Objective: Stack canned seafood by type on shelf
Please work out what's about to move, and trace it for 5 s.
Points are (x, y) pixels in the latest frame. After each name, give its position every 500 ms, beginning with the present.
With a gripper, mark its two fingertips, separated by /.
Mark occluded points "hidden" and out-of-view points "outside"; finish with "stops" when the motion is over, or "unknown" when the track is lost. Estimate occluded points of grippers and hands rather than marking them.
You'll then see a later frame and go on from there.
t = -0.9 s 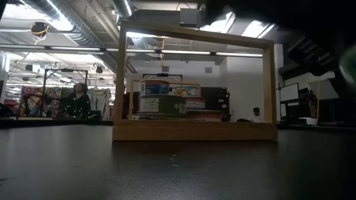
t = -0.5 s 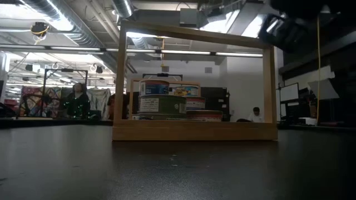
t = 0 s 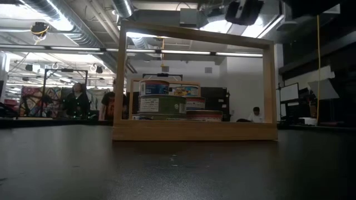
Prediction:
green seafood can: hidden hidden hidden hidden hidden hidden (130, 16) (128, 52) (137, 86) (144, 96) (145, 100)
wooden shelf: (194, 85) (194, 85) (194, 85) (194, 85) (194, 85) (194, 85) (194, 85) (196, 85) (201, 85) stops
green can with white label: (162, 105) (162, 105) (162, 105) (162, 105) (162, 105) (162, 105) (162, 105) (164, 105) (168, 105) (171, 105) (172, 105)
left gripper: outside outside outside outside outside outside (135, 2)/(123, 30) (131, 39)/(123, 65) (138, 76)/(131, 98) (145, 86)/(136, 106) (145, 89)/(137, 108)

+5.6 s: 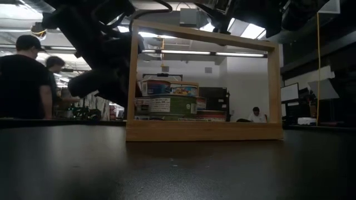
left gripper: (146, 93)/(138, 112) (121, 56)/(116, 60) (99, 23)/(100, 34) (94, 29)/(95, 41) (92, 45)/(92, 55) (90, 61)/(89, 68) (90, 65)/(88, 71) stops
right gripper: outside outside (268, 11)/(265, 28) (270, 24)/(269, 39) (274, 40)/(273, 51) (277, 57)/(278, 64) (277, 60)/(278, 67) stops

